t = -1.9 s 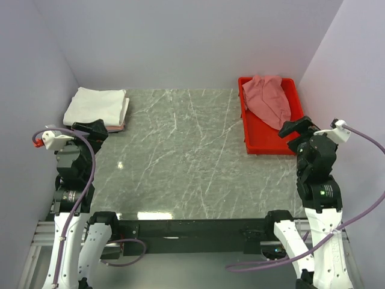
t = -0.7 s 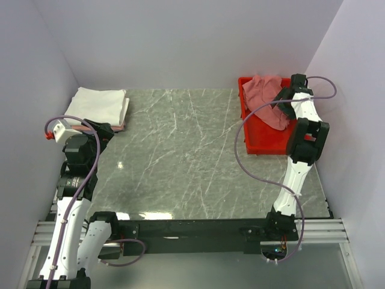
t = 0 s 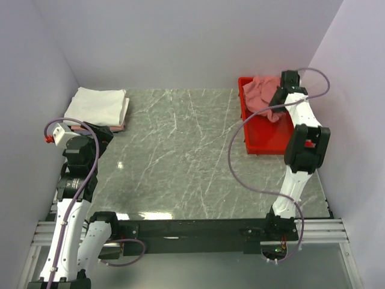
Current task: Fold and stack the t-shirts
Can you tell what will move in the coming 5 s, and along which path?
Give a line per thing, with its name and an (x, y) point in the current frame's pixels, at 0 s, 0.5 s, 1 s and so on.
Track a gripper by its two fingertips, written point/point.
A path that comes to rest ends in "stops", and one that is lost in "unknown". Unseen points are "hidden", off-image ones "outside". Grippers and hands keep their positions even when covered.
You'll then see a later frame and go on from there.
pink t-shirt: (265, 97) (246, 98) (177, 120) (189, 136) (190, 137) (190, 137) (181, 139) (174, 143) (172, 144) (175, 139) (179, 130)
robot's left gripper: (94, 144)/(107, 127) (93, 144)/(106, 127) (95, 147)/(107, 129) (110, 160)/(122, 143) (131, 169)/(146, 156) (146, 162)/(149, 160) (129, 154)/(129, 154) (108, 161)/(108, 161) (108, 159)/(108, 158) (108, 158)/(108, 158) (90, 126)/(90, 126)
robot's right gripper: (273, 110)/(273, 110) (245, 49)/(245, 49) (212, 76)/(212, 76) (208, 126)/(225, 126) (220, 142)/(238, 143) (223, 142)/(241, 144) (226, 142)/(243, 144) (217, 134)/(232, 135) (197, 105)/(211, 104) (200, 107)/(200, 107) (220, 84)/(220, 84)

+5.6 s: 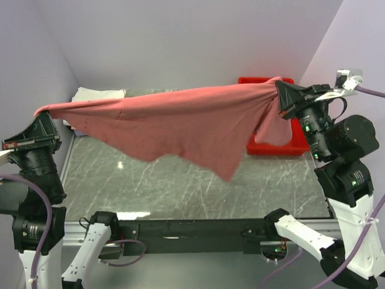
pink t-shirt: (183, 120) (178, 159) (172, 164) (172, 164) (172, 164) (170, 156) (171, 139) (186, 121) (181, 138) (186, 111) (179, 76)
robot's left gripper: (44, 107)/(44, 107) (93, 131)/(93, 131) (93, 147)/(93, 147) (94, 148)/(94, 147) (96, 148)/(96, 148) (96, 143)/(96, 142) (83, 102)/(83, 102) (36, 69)/(36, 69) (24, 63)/(24, 63) (78, 42)/(78, 42) (63, 14)/(63, 14)
robot's right gripper: (276, 78)/(276, 78) (214, 112)/(216, 112) (210, 141)/(227, 140) (212, 195)/(229, 193) (202, 202)/(214, 197) (212, 182)/(212, 182) (241, 120)/(241, 120) (308, 91)/(308, 91) (300, 78)/(300, 78) (265, 36)/(265, 36) (273, 17)/(273, 17)

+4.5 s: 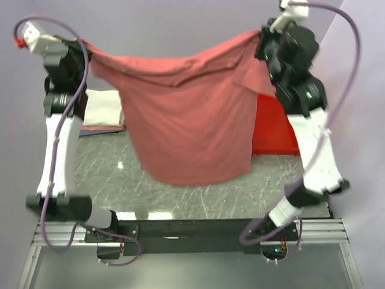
pink t-shirt: (186, 109) (179, 74) (179, 109) (178, 134) (176, 139) (176, 144) (177, 148) stops
robot's left gripper: (79, 41)/(79, 41) (63, 18)/(63, 18) (99, 123)/(99, 123) (102, 148)/(102, 148) (88, 141)/(89, 141) (86, 158)/(98, 142) (117, 162)/(130, 147) (116, 178)/(128, 160) (96, 173)/(103, 153) (97, 177)/(104, 158) (95, 178)/(103, 159)
robot's right gripper: (263, 33)/(263, 33) (273, 20)/(273, 20) (227, 136)/(227, 136) (220, 170)/(220, 170) (225, 174)/(225, 174) (221, 186)/(234, 185) (213, 175)/(228, 173) (165, 201)/(174, 190) (144, 198)/(151, 188) (152, 194)/(152, 194) (153, 201)/(153, 201)

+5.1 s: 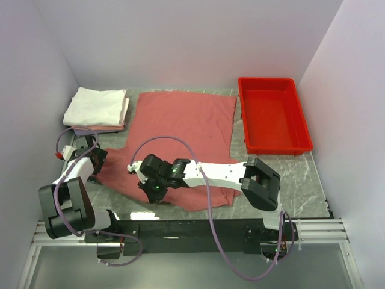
robot's left gripper: (94, 177)/(102, 159) (93, 176)/(101, 157) (101, 166)/(109, 147) (115, 173)/(125, 155) (111, 179)/(121, 161) (106, 177)/(116, 159) (106, 177)/(116, 159) (103, 178)/(113, 160) (100, 180)/(110, 162) (100, 180)/(110, 162) (102, 176)/(111, 157)
robot's right gripper: (151, 202)/(151, 202) (142, 219)/(148, 208) (193, 175)/(208, 171) (232, 192)/(246, 196) (234, 193)/(242, 195) (237, 195)/(242, 196) (234, 197)/(234, 197) (244, 207)/(244, 207) (253, 207)/(253, 207) (251, 188)/(266, 199) (237, 177)/(252, 181)

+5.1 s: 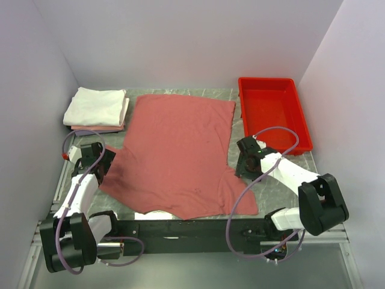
robot's right gripper: (239, 176)/(252, 180) (240, 179)/(242, 179) (238, 179)/(243, 180) (240, 184)/(240, 184) (218, 187)/(219, 187) (199, 191)/(210, 189) (211, 191)/(222, 192) (212, 188)/(215, 189) (232, 184)/(232, 184) (258, 185)/(266, 187) (220, 151)/(238, 154)

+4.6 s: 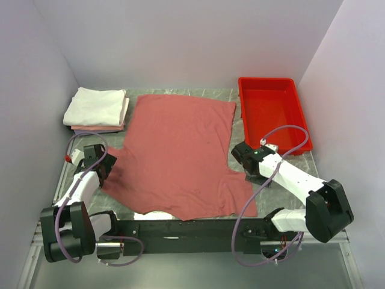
pink t-shirt: (178, 159) (178, 159) (178, 159) (181, 163) (184, 168) (183, 163) (180, 155) (180, 154) (182, 153) (186, 153) (187, 152)
red plastic bin: (273, 116) (273, 116) (273, 116) (273, 116) (273, 116) (273, 116) (273, 116) (273, 116) (273, 116) (282, 116) (287, 116)
robot's left gripper: (101, 180)/(111, 162) (110, 171)/(120, 153) (119, 179)/(129, 161) (119, 168)/(131, 152) (139, 153)/(153, 140) (158, 125)/(173, 117) (161, 113)/(178, 109) (151, 122)/(169, 116) (149, 135)/(166, 129) (144, 135)/(161, 129) (137, 130)/(154, 124)
robot's right gripper: (257, 181)/(268, 185) (210, 138)/(228, 141) (198, 144)/(215, 144) (187, 180)/(203, 177) (178, 170)/(195, 167) (205, 143)/(221, 145) (206, 135)/(222, 137) (206, 136)/(222, 138) (216, 133)/(231, 135) (231, 133)/(246, 137) (233, 132)/(248, 135)

